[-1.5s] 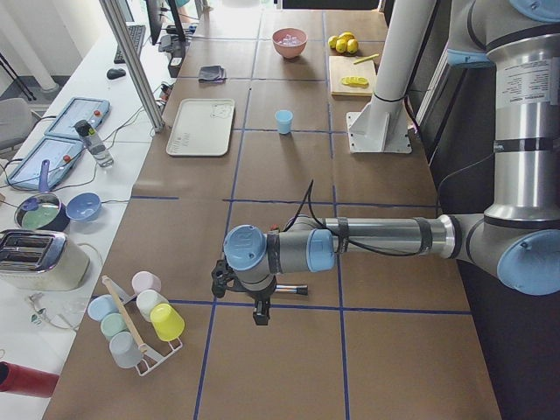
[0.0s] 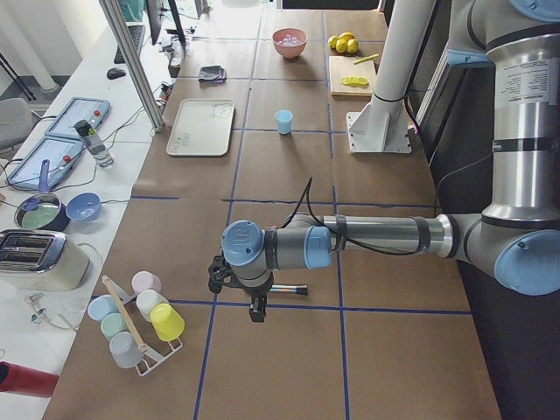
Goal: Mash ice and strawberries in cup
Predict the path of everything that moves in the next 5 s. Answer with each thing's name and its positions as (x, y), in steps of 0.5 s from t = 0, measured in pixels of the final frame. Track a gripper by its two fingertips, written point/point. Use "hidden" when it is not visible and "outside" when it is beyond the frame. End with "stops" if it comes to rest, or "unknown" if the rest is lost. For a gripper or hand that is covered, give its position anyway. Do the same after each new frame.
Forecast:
robot's right gripper: (271, 2)/outside (275, 9)/(274, 2) (283, 21)/(282, 13) (288, 32)/(289, 24) (293, 38)/(293, 32) (295, 39)/(294, 33) (294, 41)/(293, 34) (294, 43)/(293, 36) stops

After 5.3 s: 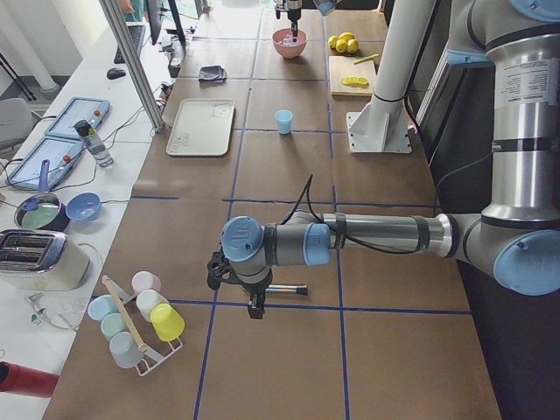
clear ice cube: (295, 42) (290, 37) (285, 42) (282, 68) (281, 88) (284, 99) (287, 110) hidden hidden hidden hidden
robot's right gripper: (294, 42)/(293, 40) (294, 35)/(293, 32) (281, 37)/(280, 35) (276, 64)/(275, 61) (280, 95)/(279, 92) (283, 109)/(283, 106) (285, 114)/(285, 110) (285, 114)/(284, 110) (284, 115)/(282, 103) (278, 93)/(276, 82) (282, 63)/(278, 53)

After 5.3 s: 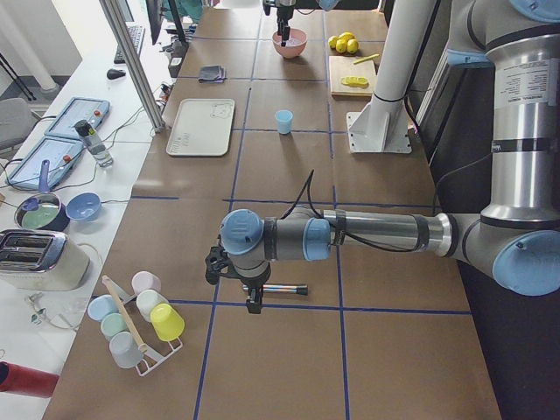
robot's left gripper: (259, 306)/(262, 274) (258, 303)/(262, 272) (258, 299)/(262, 267) (259, 292)/(262, 261) stops
robot's right gripper: (282, 48)/(278, 38) (279, 31)/(276, 23) (280, 29)/(277, 20) (283, 30)/(278, 21) (285, 32)/(280, 25) (288, 37)/(282, 31) (289, 38)/(284, 33) stops

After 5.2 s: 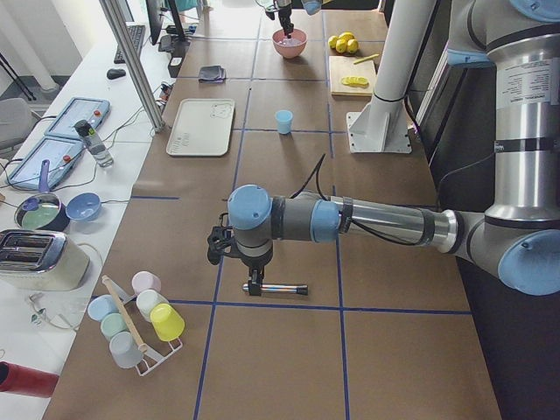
clear ice cube: (290, 39) (294, 28) (286, 27) (276, 26) (274, 39) (284, 76) (286, 98) (285, 114) hidden hidden hidden
robot's right gripper: (289, 39)/(286, 37) (294, 31)/(291, 28) (290, 18)/(287, 15) (273, 16)/(271, 13) (272, 42)/(271, 39) (281, 77)/(281, 74) (287, 102)/(286, 98) (283, 113)/(283, 109) (283, 114)/(283, 110) (283, 114)/(282, 104) (279, 86)/(279, 75)

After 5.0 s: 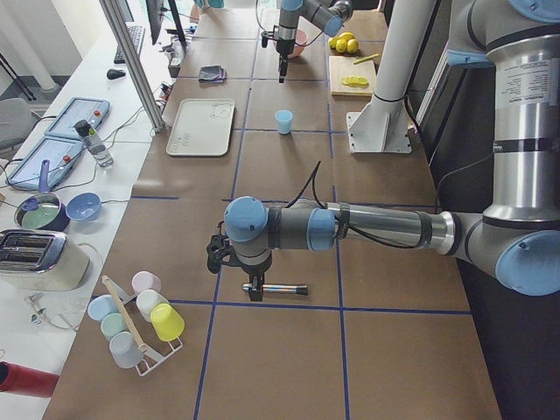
robot's right gripper: (279, 84)/(279, 74) (274, 53)/(275, 44) (274, 38)/(277, 29) (278, 33)/(280, 25) (281, 37)/(283, 27) (282, 39)/(284, 30) (285, 42)/(285, 34) (285, 43)/(285, 36) stops

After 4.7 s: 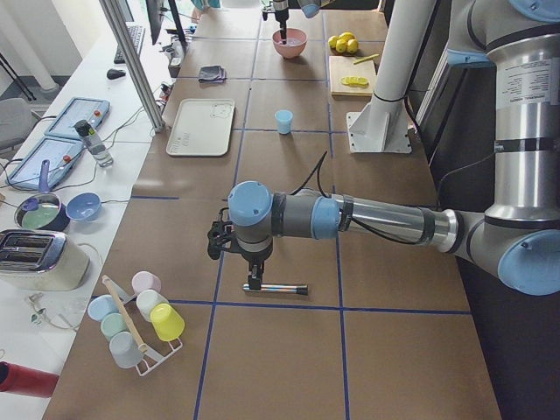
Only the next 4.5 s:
clear ice cube: (284, 44) (284, 44) (285, 42) (284, 39) (281, 34) (277, 52) (275, 75) (276, 100) (279, 109) (283, 113)
robot's right gripper: (284, 44)/(284, 39) (284, 45)/(285, 39) (285, 44)/(285, 41) (288, 34)/(288, 32) (280, 32)/(280, 30) (271, 52)/(271, 49) (274, 74)/(274, 71) (274, 100)/(273, 97) (279, 112)/(279, 108) (280, 113)/(280, 109)

